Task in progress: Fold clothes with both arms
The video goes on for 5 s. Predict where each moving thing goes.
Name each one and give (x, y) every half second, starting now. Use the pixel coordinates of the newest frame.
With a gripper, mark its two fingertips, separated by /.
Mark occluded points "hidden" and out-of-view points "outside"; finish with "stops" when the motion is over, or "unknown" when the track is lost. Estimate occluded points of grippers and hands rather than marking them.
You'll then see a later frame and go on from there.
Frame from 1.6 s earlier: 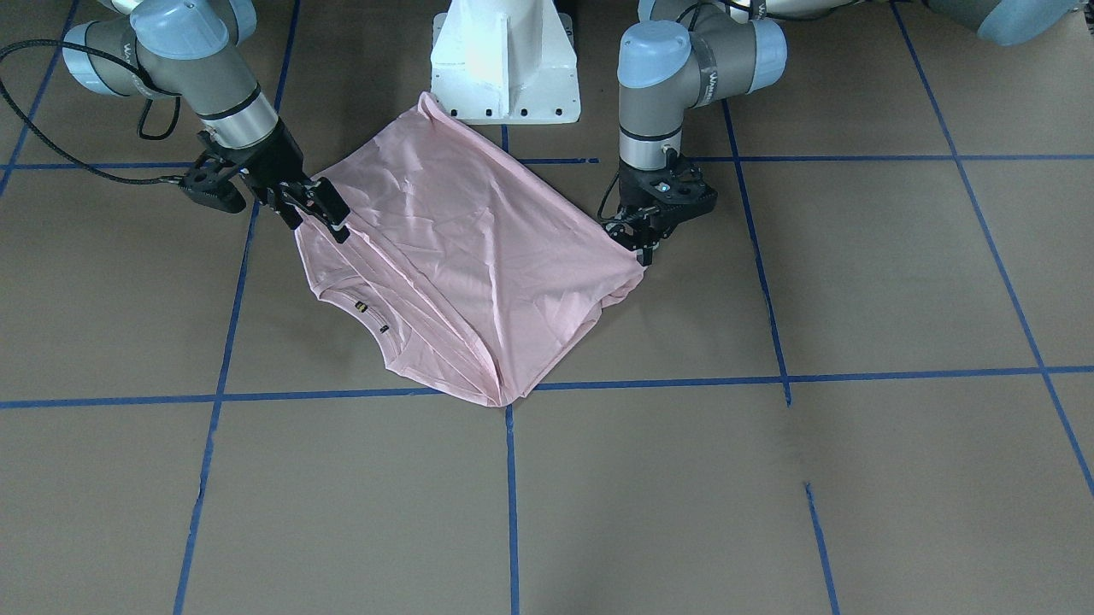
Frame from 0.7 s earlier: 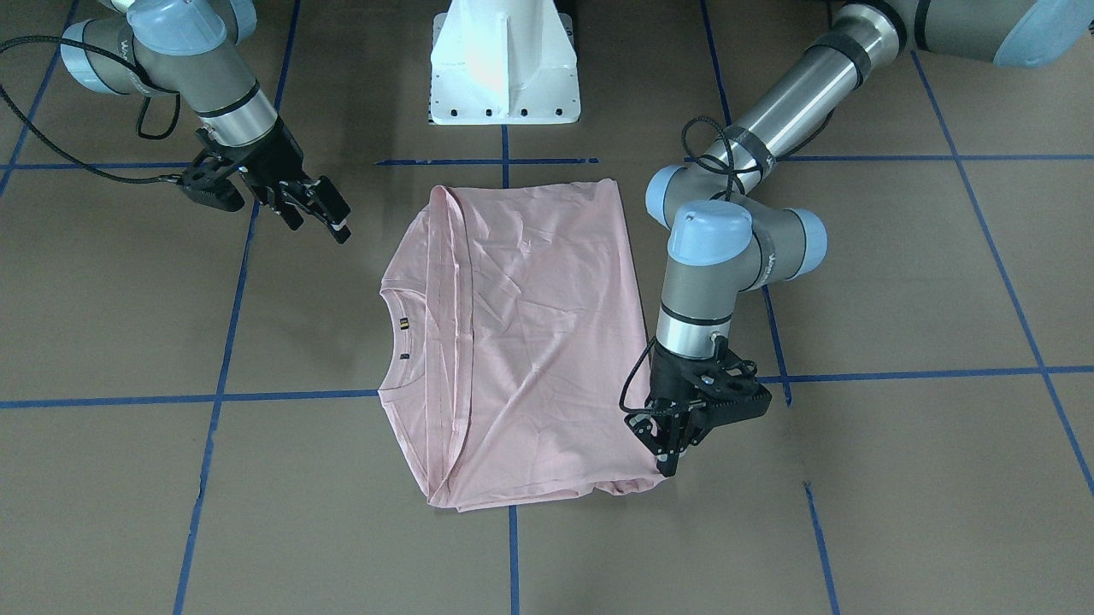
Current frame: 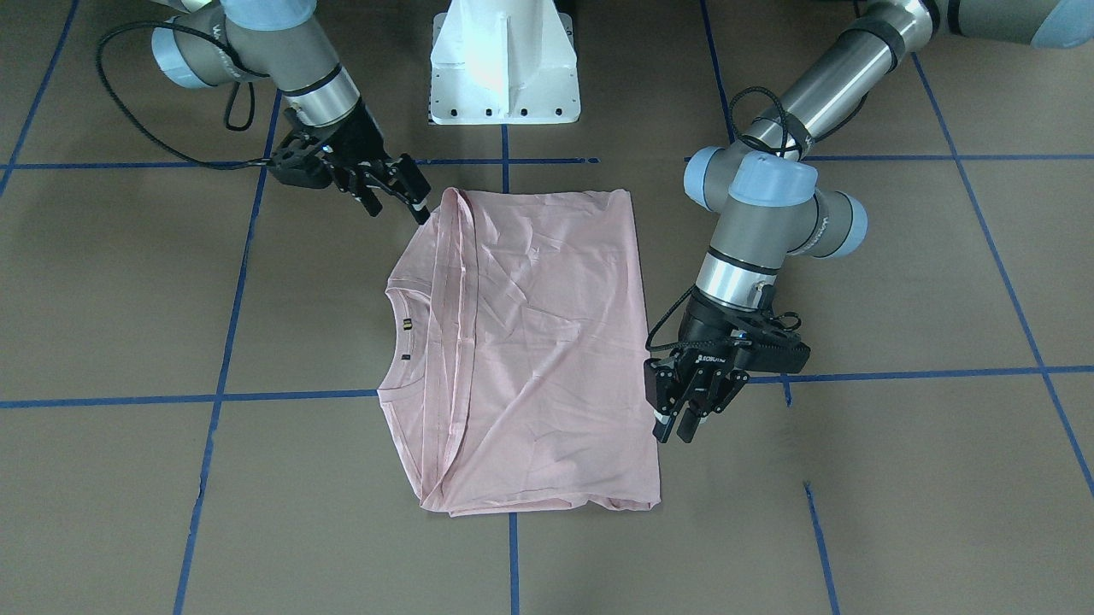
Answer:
robot's left gripper: (681, 447)/(657, 447) (676, 428)/(653, 427) (671, 425)/(649, 423) (669, 421)/(647, 421) (664, 410)/(643, 409) (663, 393)/(642, 393) (663, 381)/(640, 380) (623, 323)/(601, 324) (642, 252)/(619, 258) (632, 208)/(605, 217) (629, 196)/(603, 206)
robot's right gripper: (425, 222)/(381, 215) (488, 211)/(447, 199) (475, 226)/(439, 212) (463, 227)/(428, 212) (465, 221)/(431, 207) (451, 222)/(443, 218) (445, 217)/(444, 217) (435, 211)/(435, 211) stops

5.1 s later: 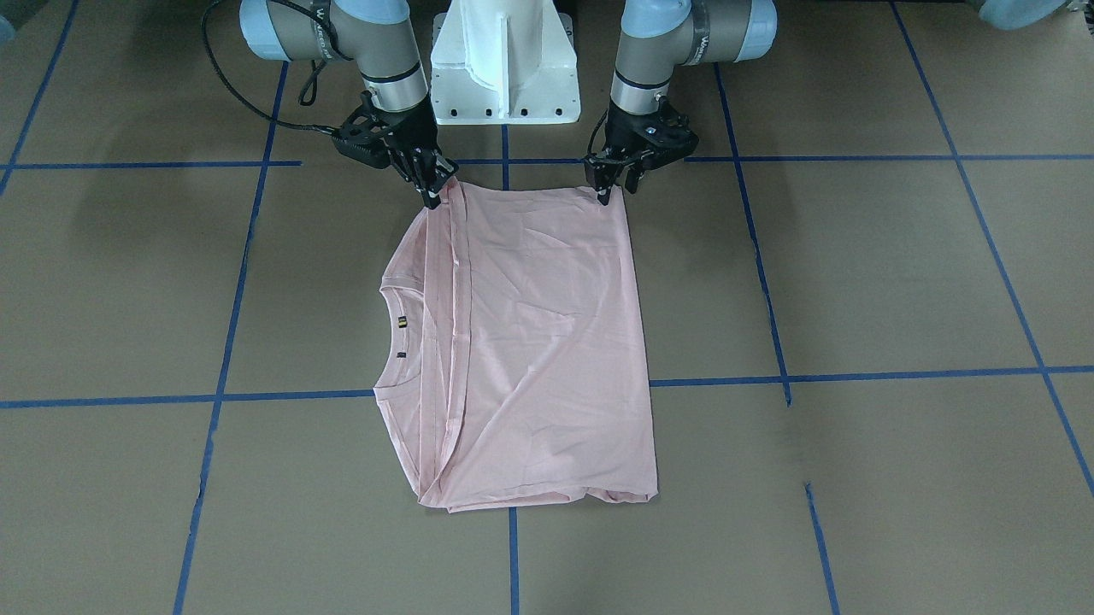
pink T-shirt: (523, 349) (523, 349) (520, 343) (509, 323) (501, 325) (496, 343) (499, 356) (502, 366) (499, 370) (495, 374) (492, 378)
robot's left gripper: (629, 196)/(603, 206) (625, 194)/(604, 202) (616, 193)/(606, 197) (595, 177)/(594, 177) (574, 134)/(572, 135) (593, 246)/(591, 247) (611, 347)/(609, 348) (631, 406)/(628, 408) (663, 461)/(638, 467) (640, 429)/(601, 433) (616, 385)/(615, 385)
robot's right gripper: (435, 206)/(434, 206) (436, 204)/(436, 204) (435, 203)/(435, 203) (430, 192)/(430, 192) (413, 163)/(413, 162) (421, 263)/(421, 263) (415, 342)/(415, 342) (411, 421)/(411, 421) (393, 507)/(360, 488) (422, 471)/(365, 447) (472, 400)/(420, 382)

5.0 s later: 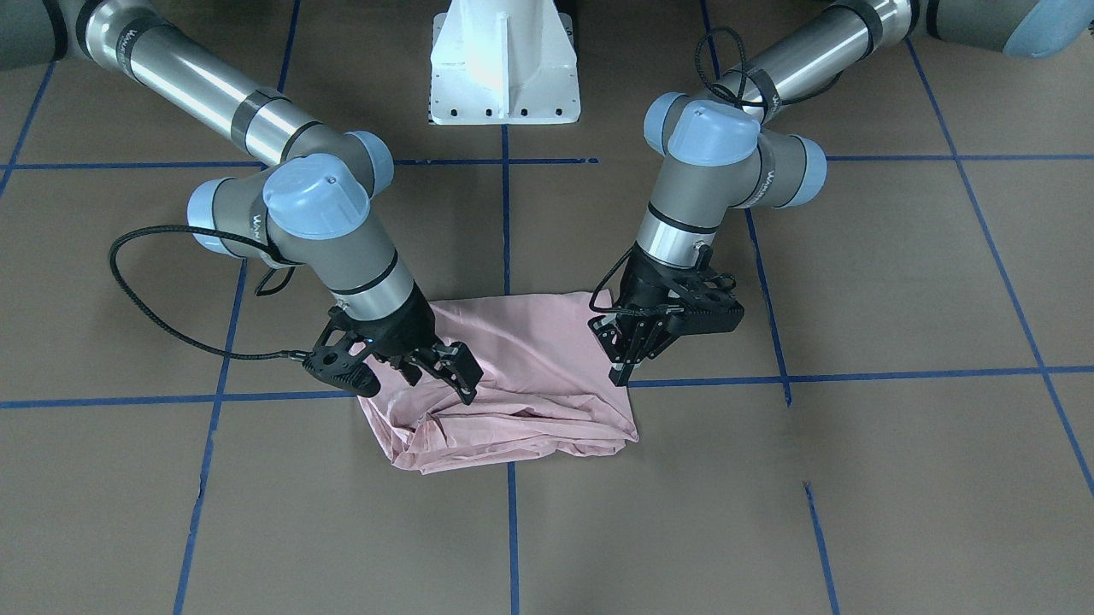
robot's left gripper: (616, 386)/(615, 386) (643, 337)/(642, 337) (653, 330)/(652, 330) (704, 334)/(703, 334) (860, 310)/(860, 310) (1055, 264)/(1013, 254) outside/(1080, 201) outside/(1088, 167) outside outside outside
robot's right gripper: (471, 401)/(418, 383) (498, 375)/(478, 369) (509, 385)/(509, 385) (396, 385)/(396, 385) (142, 385)/(140, 385) outside outside outside outside outside outside

